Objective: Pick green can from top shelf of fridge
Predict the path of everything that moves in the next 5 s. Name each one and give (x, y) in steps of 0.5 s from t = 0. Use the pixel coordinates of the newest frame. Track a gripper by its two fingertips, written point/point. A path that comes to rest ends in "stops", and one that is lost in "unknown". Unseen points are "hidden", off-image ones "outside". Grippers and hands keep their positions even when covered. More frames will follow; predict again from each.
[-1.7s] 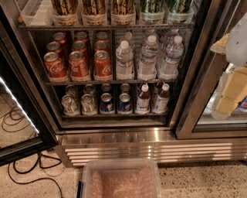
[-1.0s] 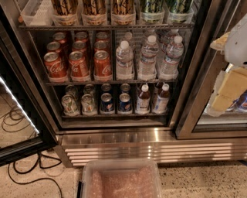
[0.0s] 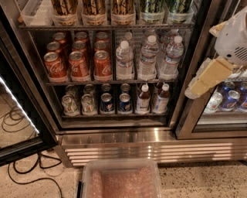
robot gripper with yellow fingers: (188, 95)/(210, 31) (172, 83)/(198, 23) (162, 76)/(193, 21) (154, 72)/(191, 21) (147, 68)/(189, 21) (137, 58)/(187, 16) (133, 52)/(190, 15) (134, 46)/(190, 15) (137, 36)/(178, 14) (140, 26)/(167, 13) (138, 24)/(166, 10)

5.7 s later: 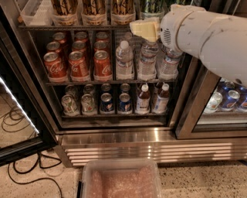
robot gripper with yellow fingers: (131, 26)/(172, 6) (130, 23)/(171, 4) (132, 21)/(172, 4) (135, 20)/(173, 5) (132, 19)/(168, 5) (129, 20)/(171, 4) (130, 15)/(169, 2) (132, 9)/(165, 1) (133, 9)/(166, 1) (134, 9)/(166, 1) (134, 7)/(166, 1)

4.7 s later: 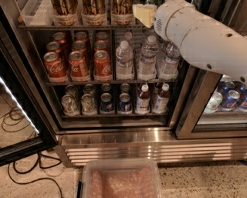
green can: (151, 9) (151, 9) (151, 9) (151, 9) (151, 9) (151, 8) (151, 8) (152, 4) (153, 2) (156, 4) (161, 11)
robot gripper with yellow fingers: (134, 9)/(166, 1) (135, 7)/(165, 1) (134, 5)/(164, 1) (136, 3)/(164, 0) (138, 2)/(163, 0) (140, 1)/(162, 0) (140, 1)/(161, 0) outside outside outside outside

